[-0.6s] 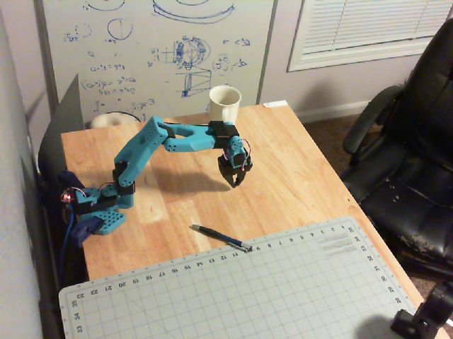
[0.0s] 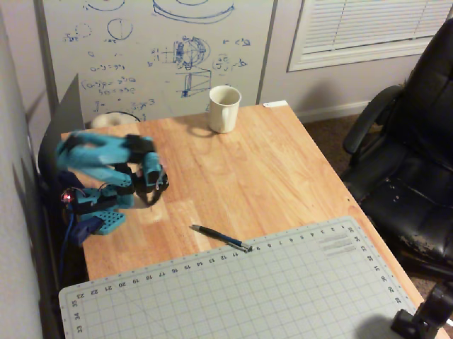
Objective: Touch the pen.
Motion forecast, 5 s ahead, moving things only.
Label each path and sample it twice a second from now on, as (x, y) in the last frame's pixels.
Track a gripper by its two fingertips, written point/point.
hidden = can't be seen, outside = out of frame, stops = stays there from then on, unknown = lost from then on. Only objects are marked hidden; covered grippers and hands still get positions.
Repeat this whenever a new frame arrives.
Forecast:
black robot gripper: (149, 206)/(150, 206) (169, 198)/(171, 197) (189, 190)/(191, 188) (207, 188)/(209, 185) (217, 210)/(220, 209) (227, 233)/(230, 232) (230, 234)/(233, 233) (231, 230)/(235, 228) (233, 225)/(236, 223) stops

